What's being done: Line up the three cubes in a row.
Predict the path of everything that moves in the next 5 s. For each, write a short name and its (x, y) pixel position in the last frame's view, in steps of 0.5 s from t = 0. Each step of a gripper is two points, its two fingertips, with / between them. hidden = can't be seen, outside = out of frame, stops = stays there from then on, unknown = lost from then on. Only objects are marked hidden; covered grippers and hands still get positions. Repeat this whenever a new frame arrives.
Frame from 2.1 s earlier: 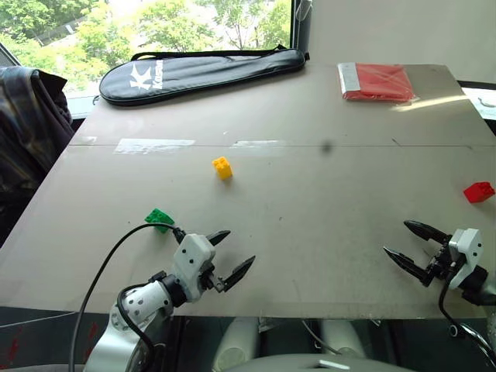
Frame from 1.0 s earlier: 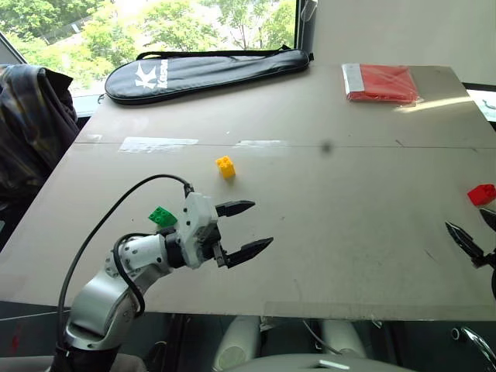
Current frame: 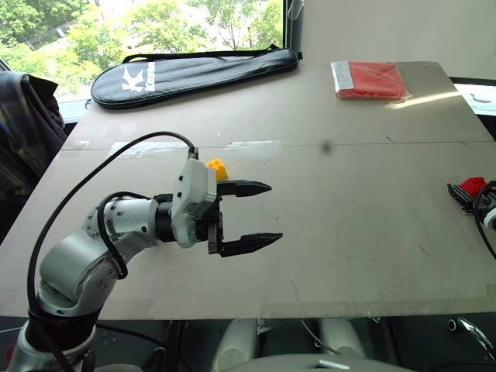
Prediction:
red cube: (473, 188) (470, 188) (411, 195) (353, 207) (341, 207) (345, 208) (347, 208) (349, 208) stops
left gripper: (272, 188)/(283, 234) (270, 189)/(281, 236) (262, 200)/(272, 245) (259, 209)/(269, 254) (257, 207)/(268, 252) (258, 206)/(268, 251) (260, 207)/(270, 252) (262, 207)/(272, 253) (257, 204)/(270, 247) (250, 199)/(267, 236) (214, 197)/(239, 223)
right gripper: (486, 180)/(448, 184) (473, 181)/(456, 184) (409, 186)/(399, 199) (346, 196)/(344, 216) (332, 198)/(333, 217) (336, 198)/(338, 218) (340, 192)/(343, 218) (343, 186)/(348, 218) (348, 181)/(353, 215) (354, 176)/(358, 211) (363, 184)/(366, 223)

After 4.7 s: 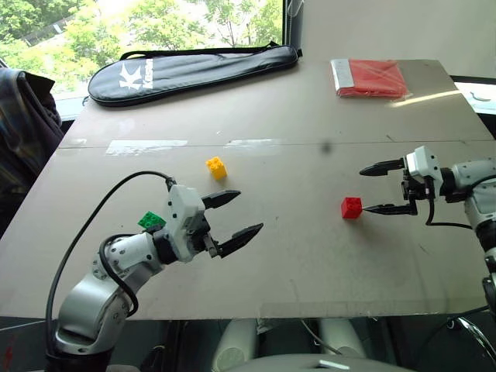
green cube: (153, 222) (155, 221) (158, 220) (157, 221) (183, 217) (228, 210) (284, 209) (299, 208) (310, 207) stops
left gripper: (241, 192)/(263, 223) (196, 200)/(223, 223) (150, 207)/(183, 223) (141, 211)/(175, 222) (174, 208)/(199, 221) (223, 204)/(236, 218) (283, 205)/(285, 219) (297, 204)/(299, 218) (308, 204)/(310, 217) (308, 197)/(311, 220) (309, 193)/(314, 222)
right gripper: (359, 173)/(361, 208) (366, 191)/(369, 232) (372, 209)/(377, 256) (370, 207)/(373, 254) (373, 207)/(373, 252) (381, 207)/(378, 250) (387, 208)/(381, 249) (392, 211)/(384, 250) (397, 213)/(387, 250) stops

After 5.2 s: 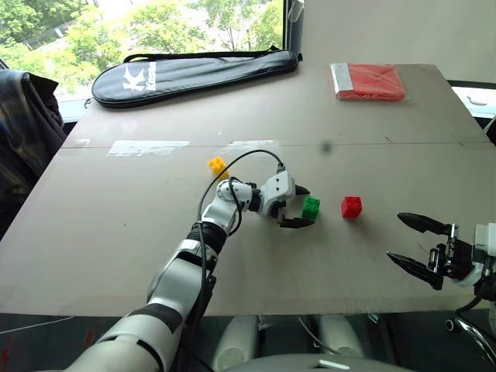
yellow cube: (219, 168) (219, 168) (218, 168) (218, 168) (219, 168) (223, 166) (224, 165) (222, 166) (219, 167) (227, 173) (268, 204)
left gripper: (311, 193)/(315, 222) (312, 190)/(319, 219) (283, 169)/(296, 195) (253, 148)/(273, 172) (211, 146)/(241, 161) (207, 176)/(241, 177) (209, 164)/(243, 165) (209, 158)/(241, 164) (213, 157)/(239, 171) (226, 168)/(239, 176) (270, 199)/(278, 214)
right gripper: (397, 215)/(386, 252) (397, 216)/(386, 253) (395, 211)/(385, 248) (394, 205)/(384, 243) (394, 200)/(383, 236) (399, 201)/(384, 234) (403, 201)/(387, 235) (404, 199)/(387, 234) (404, 197)/(387, 232) (404, 198)/(387, 232) (402, 201)/(387, 236)

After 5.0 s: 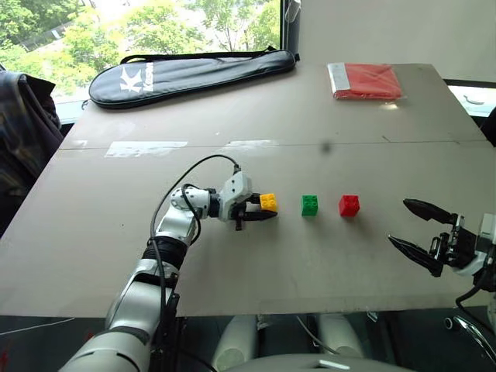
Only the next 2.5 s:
yellow cube: (268, 204) (281, 207) stops
left gripper: (270, 199)/(278, 214) (283, 201)/(290, 217) (282, 201)/(288, 217) (283, 196)/(286, 223) (270, 197)/(275, 227) (239, 208)/(249, 238)
right gripper: (402, 201)/(387, 236) (401, 209)/(386, 246) (401, 212)/(387, 248) (401, 211)/(387, 248) (400, 213)/(387, 250) (396, 222)/(383, 257)

